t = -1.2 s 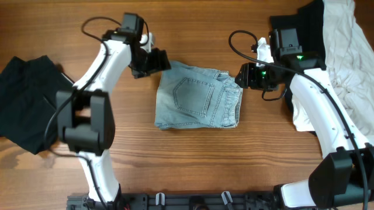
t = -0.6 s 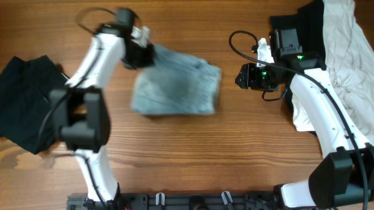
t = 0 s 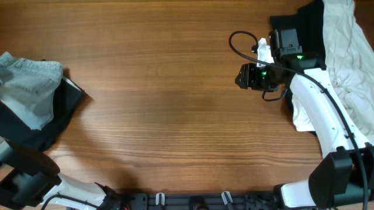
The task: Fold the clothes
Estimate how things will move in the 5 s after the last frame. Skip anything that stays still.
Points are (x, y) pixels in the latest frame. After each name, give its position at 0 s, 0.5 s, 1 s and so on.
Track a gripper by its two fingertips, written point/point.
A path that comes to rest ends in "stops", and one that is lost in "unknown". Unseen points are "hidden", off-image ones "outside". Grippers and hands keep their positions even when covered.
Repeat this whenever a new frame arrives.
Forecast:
folded light blue denim shorts: (29, 88) (64, 21) (43, 75) (39, 81) (35, 88) stops
robot's left gripper: outside outside (2, 64)/(2, 63) outside (76, 47)/(98, 37) (109, 92)/(140, 87) (89, 114)/(124, 111) (85, 145)/(120, 141) stops
robot's right gripper: (236, 81)/(251, 83) (236, 81)/(251, 83) (236, 81)/(251, 83) (234, 80)/(252, 83) (230, 66)/(255, 69) (250, 72)/(280, 75) (266, 110)/(297, 115) (264, 116)/(294, 120) (264, 113)/(295, 110) (249, 114)/(280, 104) (248, 114)/(279, 104)

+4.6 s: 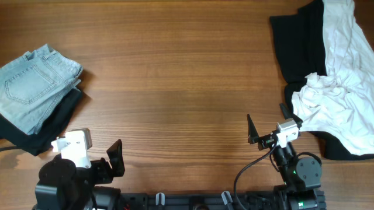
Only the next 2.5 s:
robot's left gripper: (85, 145)/(120, 141) (85, 145)/(120, 141) (83, 130)/(117, 124) (95, 113)/(124, 111) stops

